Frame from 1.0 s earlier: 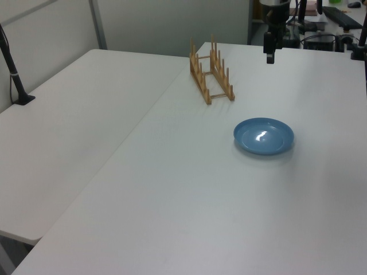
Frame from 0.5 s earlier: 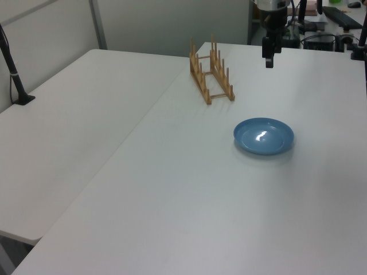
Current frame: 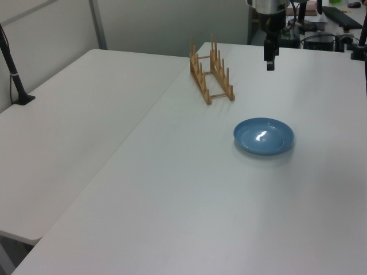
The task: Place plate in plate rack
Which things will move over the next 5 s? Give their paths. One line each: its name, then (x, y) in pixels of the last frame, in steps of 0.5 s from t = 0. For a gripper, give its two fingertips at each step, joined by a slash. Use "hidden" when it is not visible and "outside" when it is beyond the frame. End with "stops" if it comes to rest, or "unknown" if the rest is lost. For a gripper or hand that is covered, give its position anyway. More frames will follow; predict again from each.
blue plate: (264, 136) (264, 136) (264, 136) (265, 135) (265, 134) (248, 106) (229, 55) (218, 23) (220, 21) (217, 27) (211, 35)
gripper: (275, 56)/(271, 70) (267, 90)/(270, 101) (264, 118)/(265, 120) (263, 118)/(264, 121) (263, 118)/(263, 119) (250, 88)/(250, 89) (236, 27)/(236, 28) (231, 11)/(231, 12) (240, 5)/(239, 5) (236, 14)/(235, 15) (230, 23)/(229, 24)

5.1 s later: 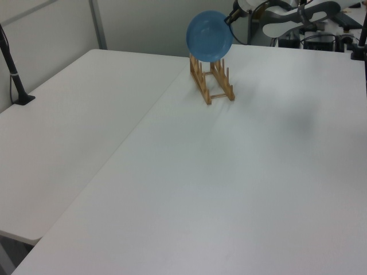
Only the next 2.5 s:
blue plate: (209, 36) (209, 41) (211, 54) stops
gripper: (229, 23)/(228, 24) (226, 25)/(225, 25) (226, 28)/(219, 36) (221, 28)/(206, 40) (233, 45)/(217, 55) (278, 41)/(269, 51)

